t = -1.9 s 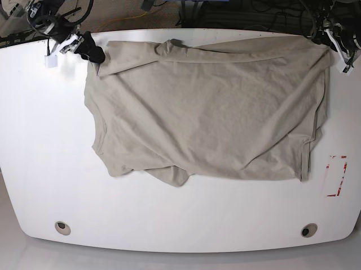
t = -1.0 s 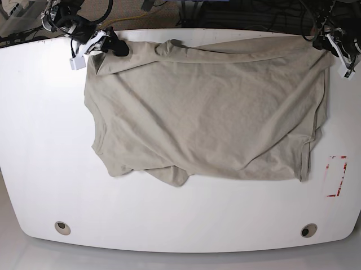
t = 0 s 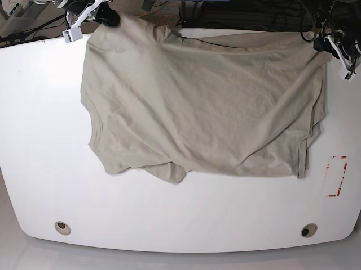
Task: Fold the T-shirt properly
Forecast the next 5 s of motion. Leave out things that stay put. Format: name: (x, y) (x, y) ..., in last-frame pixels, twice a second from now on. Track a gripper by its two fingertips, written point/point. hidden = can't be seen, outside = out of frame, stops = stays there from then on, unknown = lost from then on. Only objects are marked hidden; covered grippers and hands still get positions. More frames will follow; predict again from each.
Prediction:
robot's left gripper: (333, 59)/(317, 53) (333, 59)/(317, 53) (332, 59)/(317, 52) (333, 59)/(317, 53) (333, 59)/(317, 53) (339, 62)/(323, 58) (330, 57)/(315, 53) (309, 54)/(301, 52) (314, 62)/(310, 60) (318, 66)/(313, 65) (314, 71)/(314, 71)
robot's right gripper: (115, 24)/(115, 24) (119, 22)/(106, 23) (88, 44)/(76, 43) (104, 46)/(93, 45) (106, 49)/(97, 48) (103, 50)/(102, 50) (103, 49)/(102, 49) (103, 49)/(102, 49) (103, 50)/(102, 50) (99, 52)/(99, 52) (99, 58)/(98, 58)

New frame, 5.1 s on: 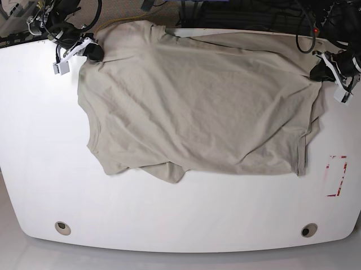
beige T-shirt: (199, 101) (199, 101) (199, 101) (199, 101) (199, 101) (199, 101) (197, 105) (196, 116) (196, 134) (201, 181) (206, 228)
robot's left gripper: (313, 77)/(313, 77) (312, 67)/(312, 67) (333, 61)/(312, 50) (332, 53)/(313, 46) (325, 47)/(307, 41) (301, 48)/(288, 41) (296, 43)/(295, 43) (318, 60)/(318, 60) (312, 127)/(311, 126) (313, 196)/(313, 195) (356, 260)/(355, 260)
robot's right gripper: (99, 58)/(98, 58) (99, 58)/(98, 58) (108, 59)/(108, 59) (108, 59)/(107, 59) (109, 59)/(108, 59) (109, 59)/(108, 59) (109, 59)/(108, 59) (108, 67)/(108, 67) (85, 123)/(84, 123) (65, 193)/(64, 193) outside

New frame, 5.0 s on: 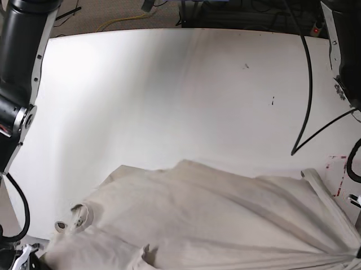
beige T-shirt: (206, 228) (193, 205) (180, 182) (184, 153) (192, 122) (197, 109) (198, 107) (195, 111) (197, 138) (202, 177) (198, 212)
robot's left gripper: (356, 260)/(355, 260) outside (321, 185)/(320, 184) (314, 115)/(314, 115) (311, 70)/(311, 69) (319, 64)/(319, 63) (319, 60)/(318, 59) (313, 69)/(312, 69) (310, 134)/(309, 133) (335, 203)/(334, 202) outside
robot's right gripper: outside outside (47, 207)/(46, 207) (59, 135)/(58, 135) (76, 78)/(75, 79) (87, 63)/(86, 63) (87, 63)/(86, 63) (89, 65)/(89, 65) (71, 127)/(70, 127) (54, 192)/(53, 192) outside

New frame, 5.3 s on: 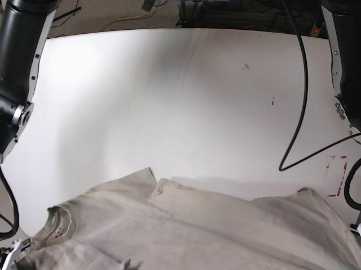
beige T-shirt: (195, 233) (179, 187) (183, 145) (193, 118) (195, 102) (195, 97) (195, 103) (194, 113) (195, 109) (198, 102) (199, 101)
robot's left gripper: outside (326, 211)/(325, 210) (307, 133)/(306, 132) (309, 76)/(309, 76) (314, 56)/(313, 55) (312, 56)/(311, 56) (318, 77)/(317, 77) (319, 104)/(318, 103) (322, 82)/(321, 82) (326, 76)/(312, 67) (329, 81)/(310, 69)
robot's right gripper: outside (43, 205)/(42, 206) (56, 130)/(55, 130) (72, 75)/(71, 75) (78, 48)/(77, 48) (87, 40)/(87, 40) (83, 54)/(82, 54) (82, 78)/(81, 78) (87, 63)/(86, 63) (92, 58)/(74, 58) (77, 116)/(59, 115)

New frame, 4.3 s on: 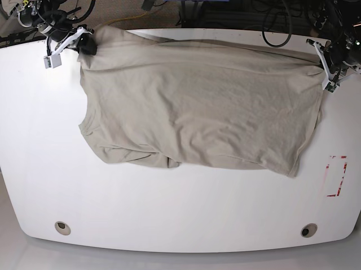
robot's left gripper: (324, 70)/(323, 70) (330, 79)/(309, 65) (339, 94)/(319, 83) (343, 95)/(323, 85) (353, 109)/(332, 100) (353, 131)/(333, 127) (331, 140)/(307, 138) (313, 144)/(291, 144) (295, 149)/(289, 149) (305, 149)/(304, 149) (311, 155)/(310, 155)
robot's right gripper: (91, 53)/(88, 53) (77, 89)/(58, 88) (84, 142)/(68, 140) (97, 146)/(82, 144) (112, 149)/(102, 148) (111, 146)/(111, 146) (111, 145)/(111, 145) (111, 145)/(110, 145) (111, 145)/(111, 145) (108, 151)/(108, 151) (103, 155)/(102, 155)

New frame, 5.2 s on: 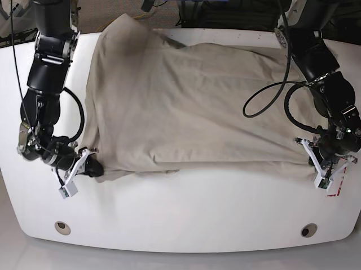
beige T-shirt: (202, 106) (195, 188) (195, 256) (193, 205) (191, 154) (192, 126) (197, 108) (201, 98) stops
robot's left gripper: (313, 165)/(312, 164) (345, 237)/(344, 237) outside (330, 211)/(328, 211) (311, 133)/(310, 132) (309, 98)/(308, 97) (327, 81)/(308, 68) (333, 90)/(313, 78) (334, 86)/(314, 74) (341, 111)/(320, 101) outside/(345, 119)
robot's right gripper: (101, 172)/(100, 172) (58, 248)/(57, 248) outside (48, 193)/(47, 193) (65, 125)/(65, 125) (76, 87)/(75, 87) (77, 62)/(66, 63) (76, 92)/(63, 94) (88, 120)/(73, 121) (101, 131)/(87, 132) (120, 134)/(106, 134)

